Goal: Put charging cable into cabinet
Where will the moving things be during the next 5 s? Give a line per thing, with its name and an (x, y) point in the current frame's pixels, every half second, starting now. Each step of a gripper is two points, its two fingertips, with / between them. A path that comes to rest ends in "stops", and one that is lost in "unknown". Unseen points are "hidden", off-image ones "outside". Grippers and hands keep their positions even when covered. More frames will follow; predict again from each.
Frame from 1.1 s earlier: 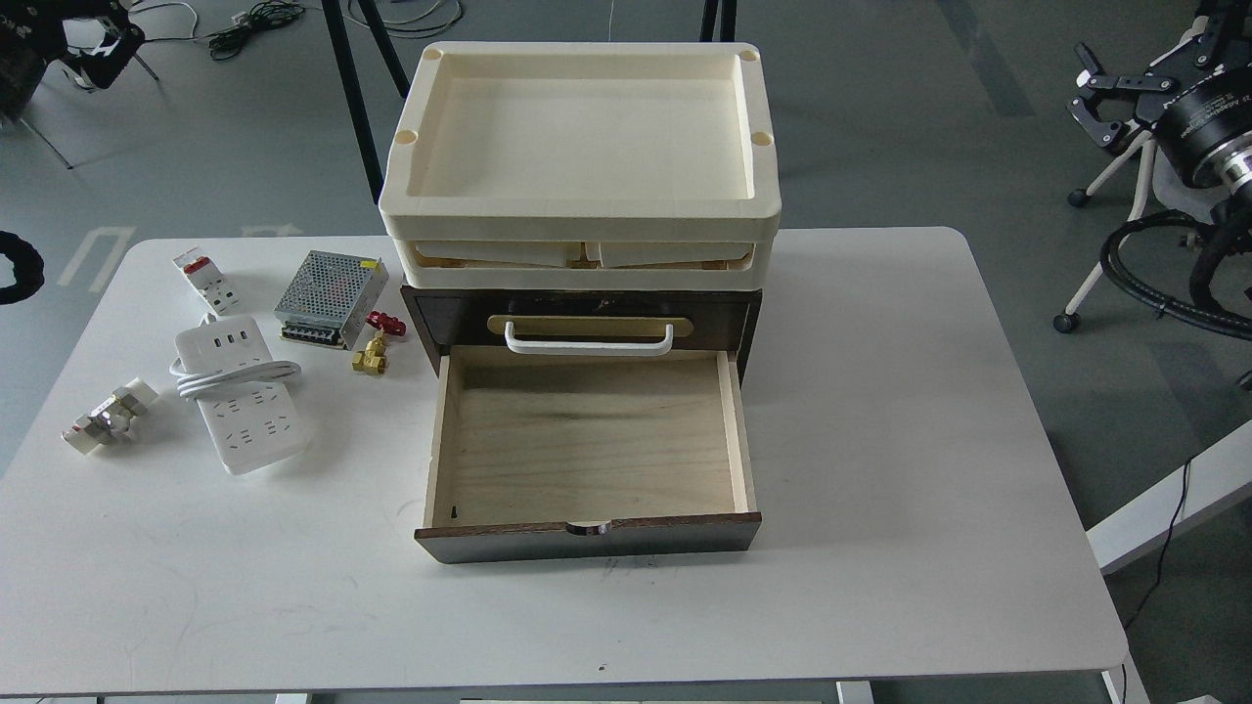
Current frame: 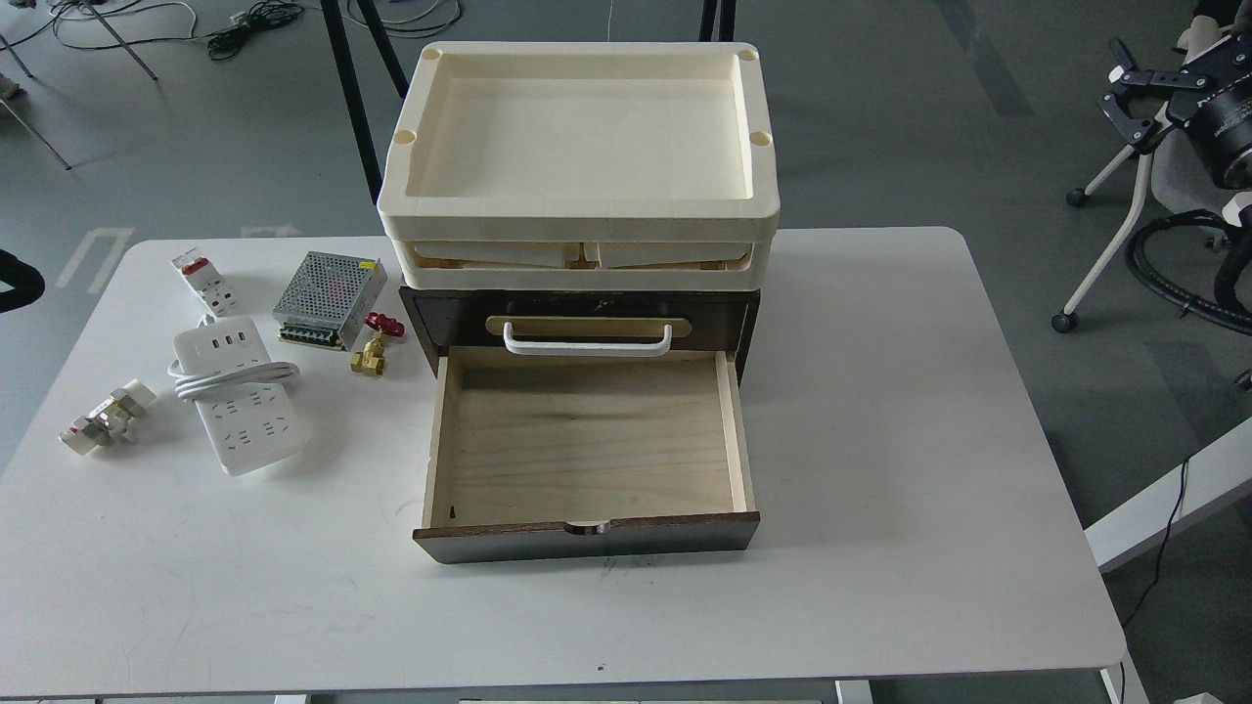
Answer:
robot's left gripper: outside outside/(184, 12) (218, 430)/(155, 372) (270, 369)/(207, 323) (291, 379)/(233, 335) (276, 380)/(223, 340) (270, 374)/(230, 343) (267, 373)/(238, 350) (262, 377)/(233, 355) (238, 396)/(213, 374) (227, 379)/(227, 379)
robot's right gripper: outside/(1125, 37) outside/(1151, 65) outside/(1192, 83) outside/(1186, 97) outside/(1190, 121) outside/(1189, 124) outside/(1188, 134) outside/(1190, 146) outside/(1189, 154) outside/(1199, 155) outside/(1199, 158)

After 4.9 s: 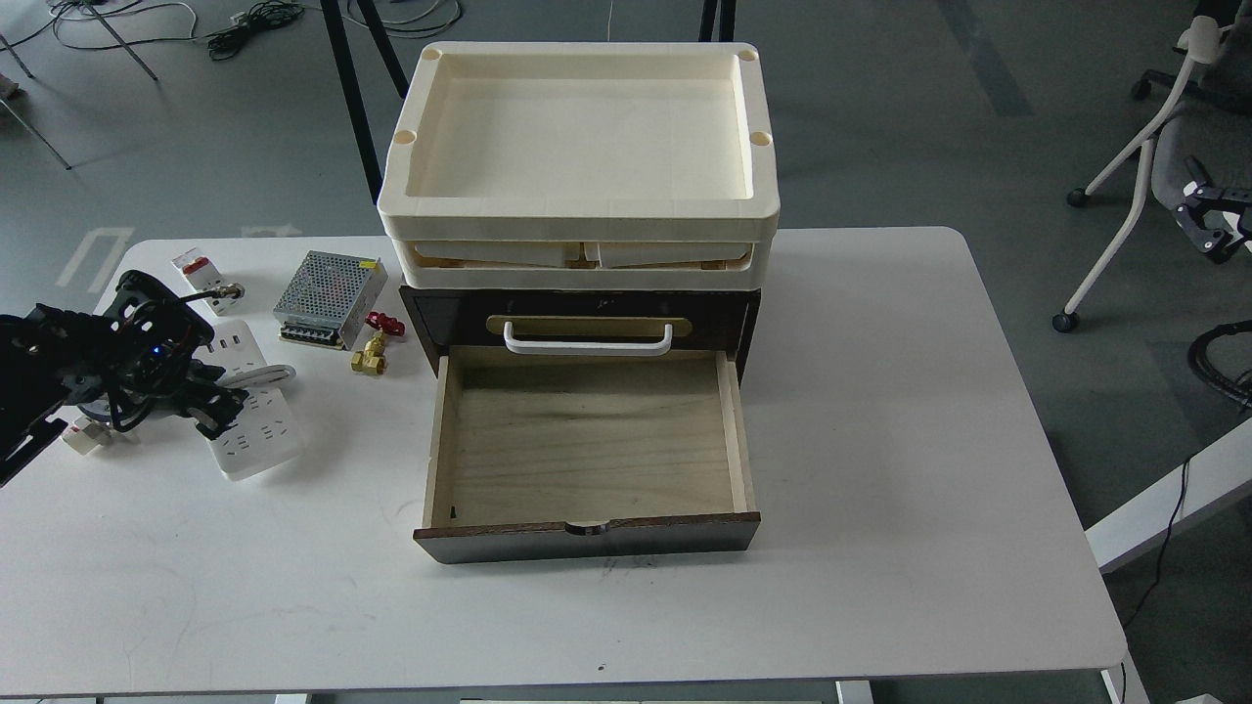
white power strip with coiled cable: (237, 399) (252, 342) (188, 331) (319, 373) (522, 437) (544, 433) (546, 431) (547, 434) (563, 448) (579, 463) (581, 465)
robot's left gripper: (227, 379)/(227, 379) (235, 322)/(235, 322) (158, 300)/(158, 300) (273, 388)/(273, 388) (487, 404)/(487, 404) (527, 407)/(527, 407) (529, 420)/(529, 420) (523, 410)/(515, 407) (539, 417)/(512, 408) (424, 353)/(384, 368) (195, 138)/(214, 214)
robot's right gripper: outside/(1199, 156) outside/(1199, 165) outside/(1209, 173) outside/(1209, 184) outside/(1227, 202) outside/(1226, 218) outside/(1230, 222) outside/(1229, 227) outside/(1231, 229) outside/(1232, 233) outside/(1208, 146)

